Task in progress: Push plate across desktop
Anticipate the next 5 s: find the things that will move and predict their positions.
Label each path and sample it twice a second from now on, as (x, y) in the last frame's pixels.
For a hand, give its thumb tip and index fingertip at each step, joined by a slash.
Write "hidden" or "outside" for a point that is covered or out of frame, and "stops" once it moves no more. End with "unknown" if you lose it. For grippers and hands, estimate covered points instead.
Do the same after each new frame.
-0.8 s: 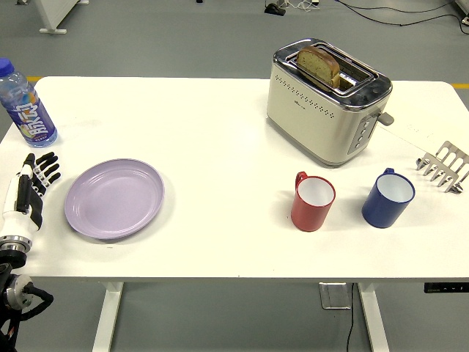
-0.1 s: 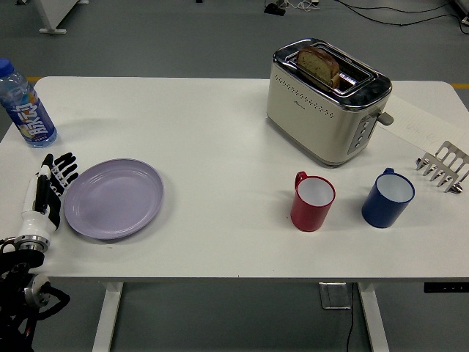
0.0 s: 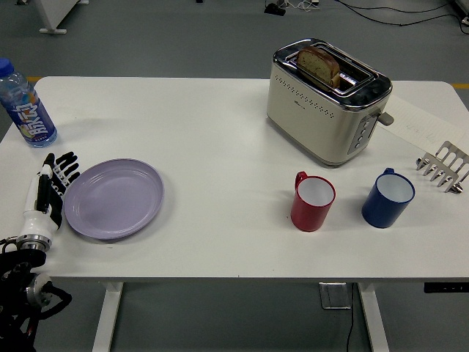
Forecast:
purple plate: (114, 199) (121, 198) (132, 198) (143, 199) (156, 200) (167, 202) (179, 206) (189, 210) (195, 213) (199, 214) (204, 216)
black and white robot hand: (51, 154)/(73, 153) (63, 154)/(84, 153) (76, 154)/(97, 153) (89, 153)/(109, 152) (102, 150)/(122, 150) (115, 149)/(136, 150) (129, 152)/(150, 153) (141, 155)/(162, 156) (148, 155)/(169, 156) (152, 154)/(173, 156) (158, 155)/(179, 157)

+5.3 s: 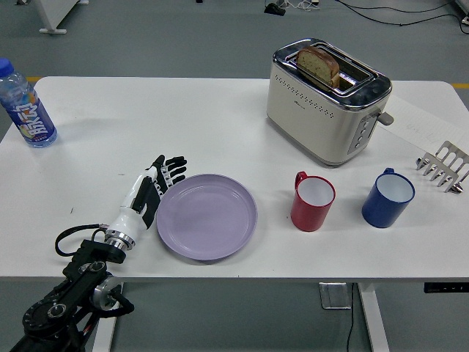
black and white robot hand: (162, 156)/(183, 158) (166, 158)/(186, 160) (160, 150)/(181, 153) (116, 121)/(137, 122) (19, 86)/(43, 83) outside (0, 123)/(18, 116) (4, 136)/(32, 133) (10, 139)/(36, 136) (8, 138)/(35, 135) (5, 137)/(33, 134)

